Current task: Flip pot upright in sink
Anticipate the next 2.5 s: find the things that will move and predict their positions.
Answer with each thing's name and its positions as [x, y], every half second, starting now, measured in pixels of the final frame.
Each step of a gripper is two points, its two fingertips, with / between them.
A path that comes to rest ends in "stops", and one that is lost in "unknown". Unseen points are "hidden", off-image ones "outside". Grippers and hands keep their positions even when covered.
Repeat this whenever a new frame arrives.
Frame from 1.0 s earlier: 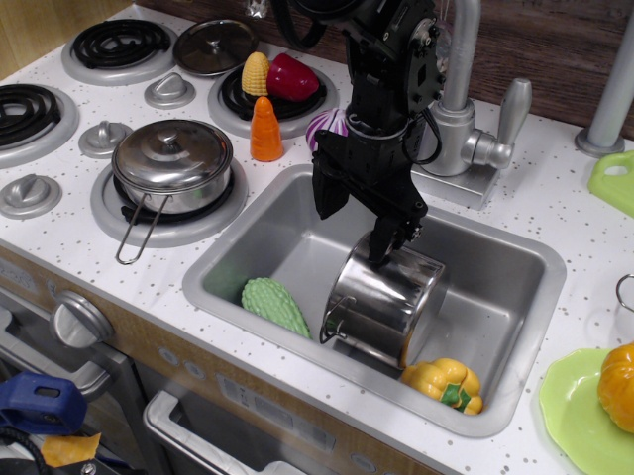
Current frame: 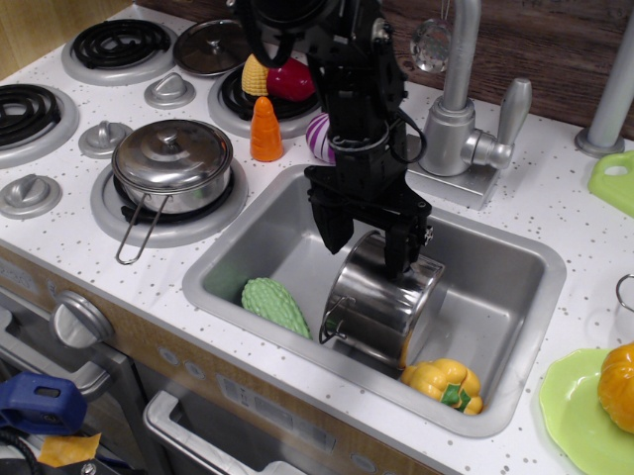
steel pot: [382, 302] [389, 303] [402, 302] [405, 311] [363, 304] [352, 298]
black robot gripper: [335, 252]/[395, 276] [353, 266]/[419, 280] [382, 265]/[433, 272] [420, 283]/[441, 284] [412, 315]/[423, 320] [390, 305]/[411, 314]

